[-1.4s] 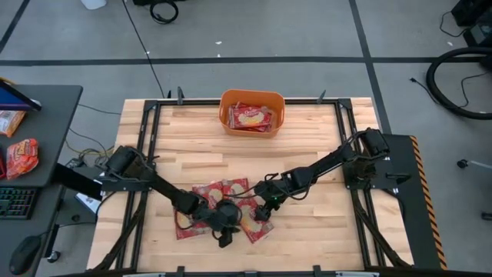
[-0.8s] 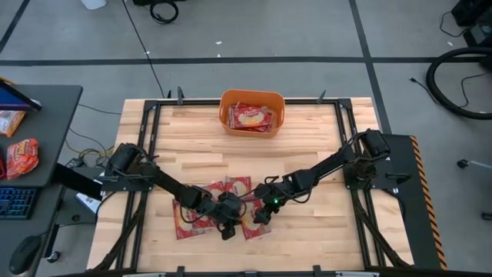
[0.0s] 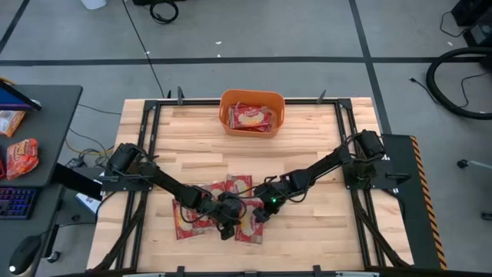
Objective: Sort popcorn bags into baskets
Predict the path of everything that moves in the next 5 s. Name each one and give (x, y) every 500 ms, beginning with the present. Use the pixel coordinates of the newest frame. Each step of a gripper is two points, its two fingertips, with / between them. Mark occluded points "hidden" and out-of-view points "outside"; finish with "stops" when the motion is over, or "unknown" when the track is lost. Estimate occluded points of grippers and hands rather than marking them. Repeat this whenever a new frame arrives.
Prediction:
red popcorn bag: (250, 222) (246, 192) (242, 162) (238, 132) (246, 120) (245, 115) stops
robot's left gripper: (240, 217)/(241, 223) (236, 219)/(237, 225) (221, 203)/(221, 210) (221, 190)/(222, 197) (221, 191)/(222, 198) (219, 193)/(221, 200) (218, 193)/(219, 200) (206, 203)/(206, 210) stops
robot's right gripper: (256, 223)/(262, 217) (254, 214)/(257, 212) (252, 196)/(252, 195) (250, 135)/(250, 136) (257, 124)/(257, 125) (249, 121)/(249, 124) (244, 114)/(245, 117) (233, 160)/(234, 159) (247, 187)/(247, 186) (253, 194)/(255, 187) (251, 191)/(255, 185)

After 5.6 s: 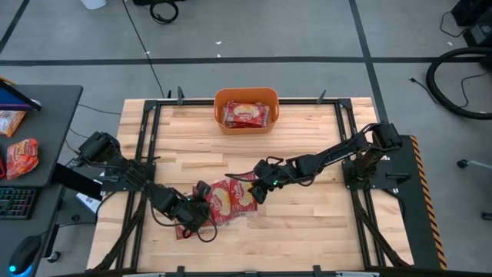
red popcorn bag: (243, 193) (243, 193) (243, 193) (244, 192) (246, 192) (249, 190) (252, 189) stops
red popcorn bag: (218, 202) (218, 202) (219, 202) (221, 200) (222, 199) (223, 197) (224, 195) (225, 193) (231, 162) (238, 124) (242, 107)
robot's left gripper: (210, 204)/(209, 204) (202, 201)/(202, 201) (211, 201)/(208, 208) (213, 197)/(210, 202) (215, 196)/(212, 202) (216, 197)/(212, 202) (217, 198)/(216, 200) (216, 194)/(216, 194) (218, 166)/(218, 166) (234, 116)/(234, 116) (241, 100)/(241, 102)
robot's right gripper: (248, 191)/(252, 185) (249, 193)/(253, 187) (248, 190)/(252, 185) (247, 191)/(252, 185) (247, 191)/(251, 186) (246, 191)/(251, 186) (244, 189)/(249, 184) (246, 192)/(250, 187) (262, 178)/(268, 172) (276, 152)/(282, 147) (279, 154)/(286, 149)

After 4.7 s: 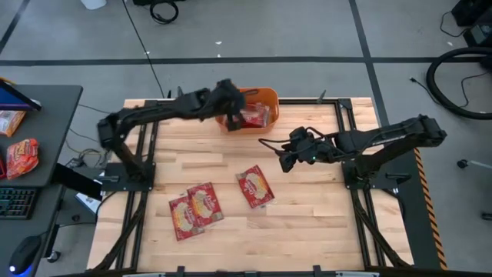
red popcorn bag: (204, 205) (204, 205) (204, 205) (204, 205) (206, 204) (207, 204) (209, 204) (212, 203) (214, 201) (218, 199) (222, 197)
robot's left gripper: (241, 103)/(241, 103) (239, 113)/(240, 119) (231, 146)/(231, 152) (220, 174)/(220, 180) (205, 196)/(205, 201) (193, 205)/(190, 210) (199, 203)/(196, 208) (200, 204)/(200, 205) (201, 204)/(201, 204) (208, 200)/(208, 200) (217, 197)/(217, 197)
robot's right gripper: (276, 152)/(282, 147) (283, 155)/(289, 149) (280, 166)/(284, 158) (266, 188)/(269, 181) (261, 198)/(264, 192) (254, 193)/(258, 187) (252, 192)/(256, 188) (252, 193)/(257, 189) (249, 193)/(253, 189) (240, 197)/(241, 187) (242, 202)/(242, 185)

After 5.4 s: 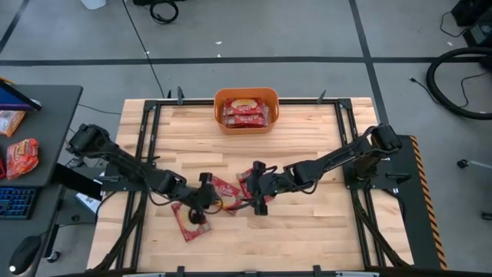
red popcorn bag: (225, 195) (225, 195) (225, 195) (227, 195) (232, 191) (236, 188) (237, 175) (235, 154) (233, 134) (238, 111) (244, 107)
robot's left gripper: (219, 200)/(219, 202) (217, 200)/(214, 209) (216, 197)/(214, 205) (215, 199)/(215, 200) (221, 197)/(221, 198) (226, 188)/(226, 188) (231, 187)/(231, 188) (216, 185)/(216, 189) (212, 178)/(212, 181) (216, 147)/(216, 149) (216, 129)/(217, 131)
robot's right gripper: (241, 200)/(241, 183) (239, 196)/(241, 181) (239, 195)/(240, 180) (238, 195)/(240, 180) (240, 203)/(240, 187) (239, 203)/(239, 187) (241, 196)/(242, 186) (243, 184)/(243, 182) (235, 134)/(235, 132) (243, 101)/(243, 99) (256, 104)/(256, 99)

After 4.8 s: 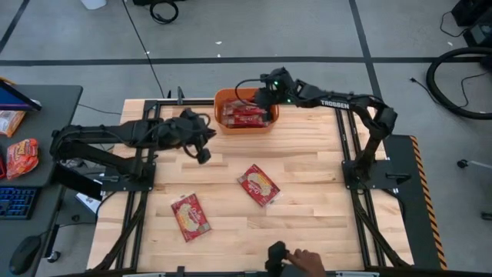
robot's left gripper: (216, 132)/(217, 134) (218, 135)/(218, 137) (209, 163)/(210, 165) (204, 179)/(205, 181) (198, 190)/(199, 192) (191, 202)/(192, 205) (192, 200)/(193, 203) (196, 209)/(197, 212) (193, 212)/(194, 219) (182, 208)/(185, 215) (184, 219)/(182, 227)
robot's right gripper: (250, 101)/(250, 98) (255, 108)/(256, 100) (240, 132)/(242, 123) (235, 160)/(238, 154) (237, 171)/(239, 165) (233, 181)/(235, 175) (232, 190)/(234, 184) (235, 201)/(236, 194) stops

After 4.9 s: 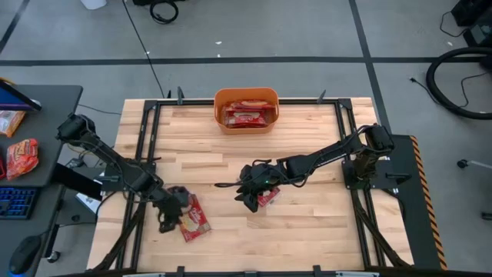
red popcorn bag: (191, 217) (191, 217) (210, 197) (214, 192) (214, 192) (213, 191) (213, 189) (224, 192) (227, 195) (229, 196) (231, 189)
robot's left gripper: (182, 216)/(181, 224) (188, 213)/(186, 222) (206, 194)/(209, 201) (200, 196)/(201, 205) (202, 197)/(201, 205) (202, 194)/(200, 202) (199, 192)/(198, 194) (207, 200)/(207, 200) (214, 204)/(214, 204) (223, 201)/(223, 202) (223, 197)/(224, 201)
robot's right gripper: (235, 199)/(237, 193) (235, 199)/(237, 193) (235, 199)/(236, 192) (233, 192)/(236, 186) (233, 191)/(235, 185) (233, 191)/(235, 186) (233, 193)/(235, 187) (236, 199)/(237, 191) (236, 204)/(236, 191) (245, 200)/(245, 190) (250, 191)/(250, 189)

